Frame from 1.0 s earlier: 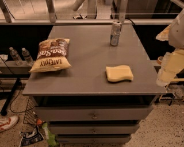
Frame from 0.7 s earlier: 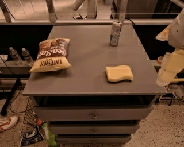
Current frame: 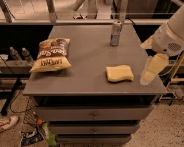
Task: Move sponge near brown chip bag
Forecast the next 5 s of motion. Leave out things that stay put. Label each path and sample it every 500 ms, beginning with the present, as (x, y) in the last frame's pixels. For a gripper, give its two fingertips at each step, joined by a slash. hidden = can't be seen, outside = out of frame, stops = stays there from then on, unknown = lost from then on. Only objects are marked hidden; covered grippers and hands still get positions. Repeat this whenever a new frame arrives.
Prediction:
yellow sponge: (119, 74) (119, 74) (119, 74) (119, 74) (119, 74) (117, 69) (109, 54) (98, 52) (89, 51) (84, 53) (82, 53)
robot gripper: (143, 82)/(141, 46) (130, 84)/(128, 52) (122, 87)/(118, 57) (119, 85)/(117, 65) (118, 82)/(117, 66) (116, 76)/(115, 62) (109, 61)/(107, 47) (98, 59)/(95, 44) (89, 59)/(85, 44) (85, 60)/(81, 45) (83, 61)/(79, 45)

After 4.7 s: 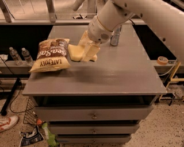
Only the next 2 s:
yellow sponge: (83, 53) (82, 53) (81, 53) (82, 60) (83, 68)
robot gripper: (84, 61)/(79, 46) (83, 61)/(78, 45) (83, 60)/(77, 44) (91, 64)/(84, 38) (99, 67)/(90, 31)

